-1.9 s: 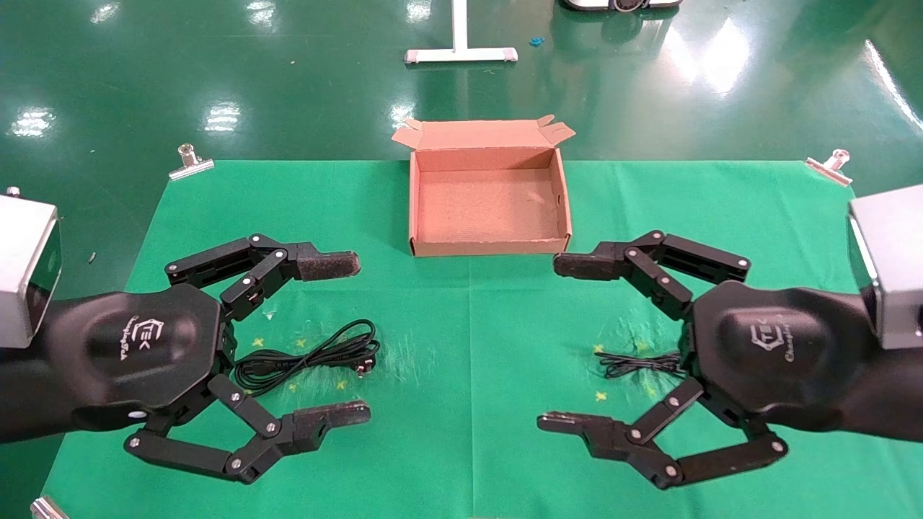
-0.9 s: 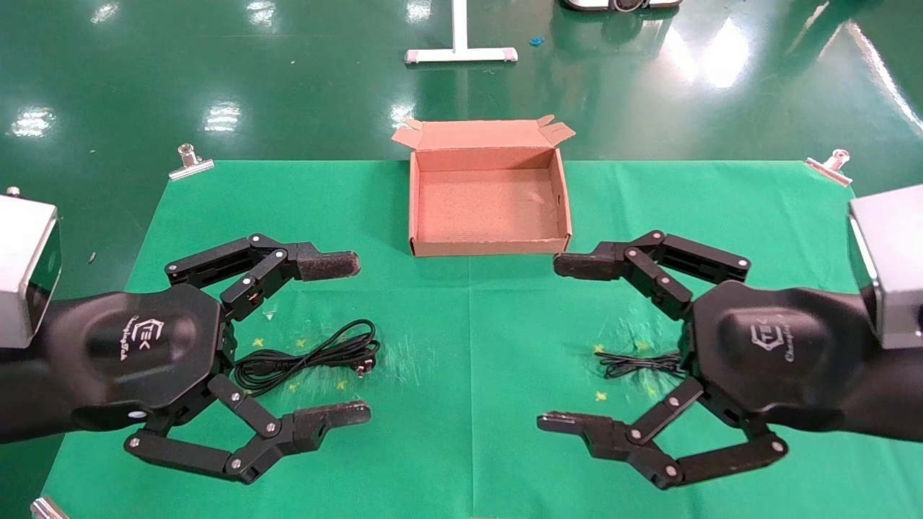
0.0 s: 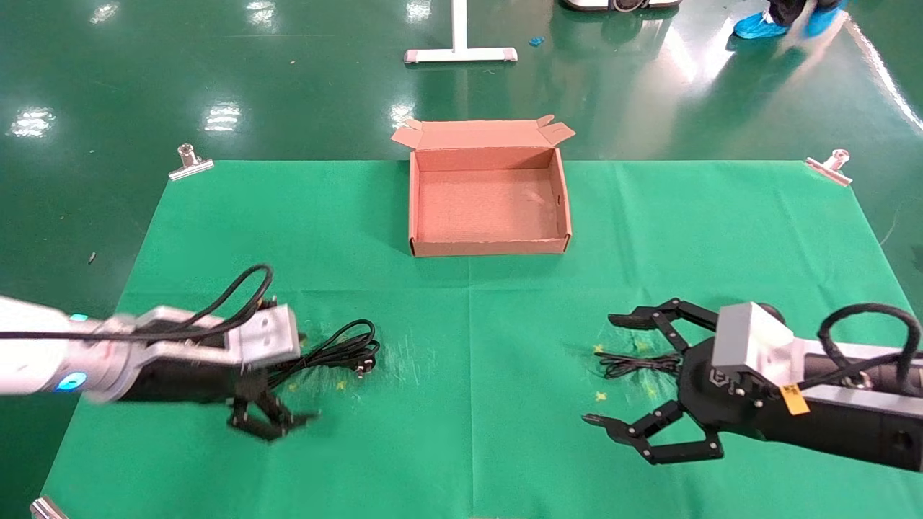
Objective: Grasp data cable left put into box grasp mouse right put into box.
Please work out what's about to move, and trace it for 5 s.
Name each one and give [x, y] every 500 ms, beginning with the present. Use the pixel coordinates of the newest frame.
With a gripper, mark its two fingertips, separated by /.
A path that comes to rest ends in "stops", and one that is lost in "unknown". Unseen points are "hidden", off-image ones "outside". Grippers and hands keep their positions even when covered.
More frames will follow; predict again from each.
black coiled power cable: [304, 360] [304, 360] [304, 360] [304, 360] [304, 360] [304, 360] [304, 359] [306, 351] [311, 331] [374, 273] [497, 198]
black wired mouse: [759, 330] [759, 330] [759, 330] [759, 330] [759, 330] [759, 330] [759, 330] [759, 330] [759, 330] [761, 327] [752, 308]
left gripper: [306, 337]/[317, 417] [310, 328]/[322, 387] [303, 326]/[313, 375] [300, 326]/[311, 374] [301, 326]/[313, 375] [301, 326]/[313, 375] [304, 330]/[314, 370] [311, 336]/[316, 355] [320, 326]/[322, 335] [376, 269]/[378, 279] [481, 185]/[485, 197]
right gripper: [609, 319]/[583, 417] [615, 325]/[588, 422] [622, 329]/[596, 425] [646, 338]/[622, 423] [651, 322]/[623, 394] [646, 318]/[618, 386] [641, 320]/[614, 381] [634, 333]/[617, 373] [629, 347]/[626, 355] [648, 309]/[645, 316] [698, 221]/[695, 229]

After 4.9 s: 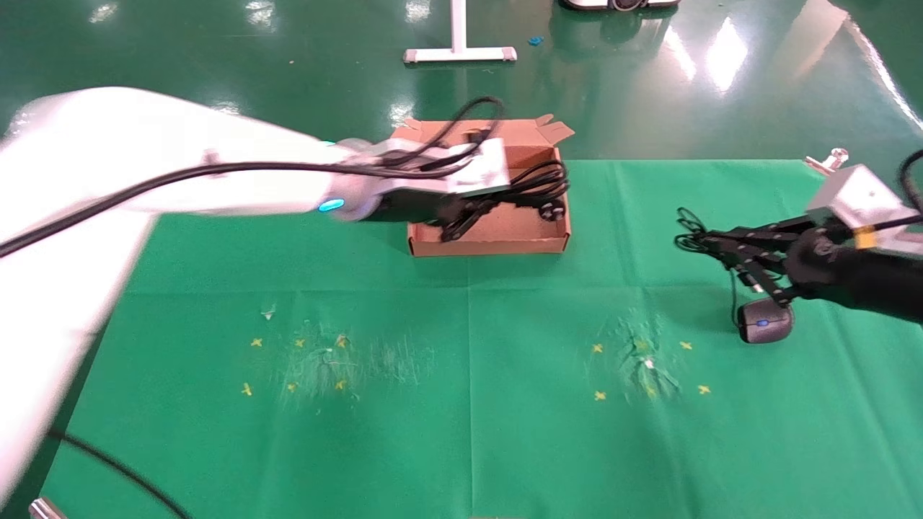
black coiled power cable: [498, 196] [493, 204] [488, 212] stops
black wired mouse: [763, 319] [709, 265] [656, 212] [551, 200] [445, 215] [465, 226] stops
left gripper: [493, 192]/[496, 202] [432, 159]/[438, 180] [371, 126]/[381, 157] [305, 131]/[316, 167] [252, 155]/[262, 191] [257, 154]/[267, 189] [258, 154]/[268, 189] [258, 154]/[268, 189] [258, 154]/[268, 189] [263, 171]/[282, 217] [291, 220]/[324, 286]
right gripper: [702, 235]/[699, 244] [678, 163]/[675, 172] [654, 91]/[650, 101] [561, 80]/[557, 90] [456, 116]/[453, 125] [487, 159]/[483, 170] [502, 157]/[485, 194] [517, 168]/[485, 230] [530, 186]/[492, 270] [542, 222]/[512, 339] [552, 259]/[534, 408]

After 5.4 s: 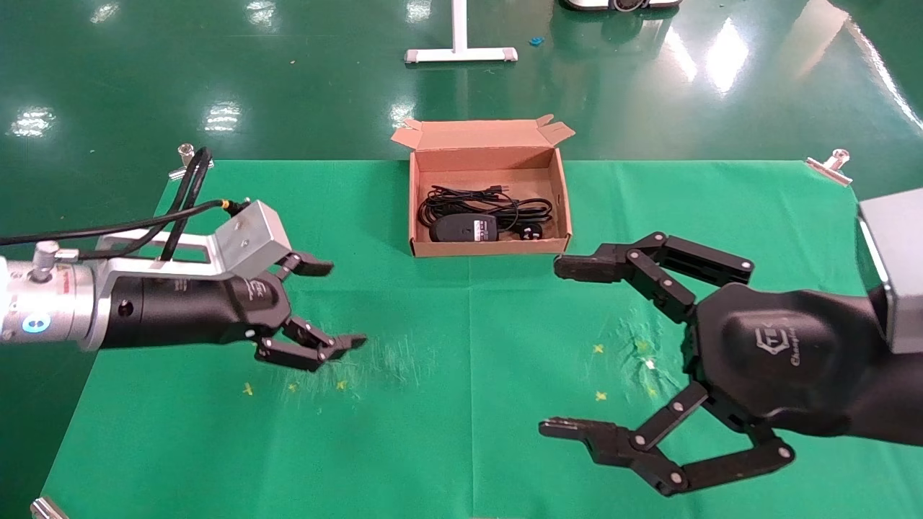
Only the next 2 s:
left gripper: [333, 268]/[366, 339] [355, 272]/[379, 376] [365, 268]/[378, 406] [354, 260]/[362, 415] [358, 262]/[368, 412]

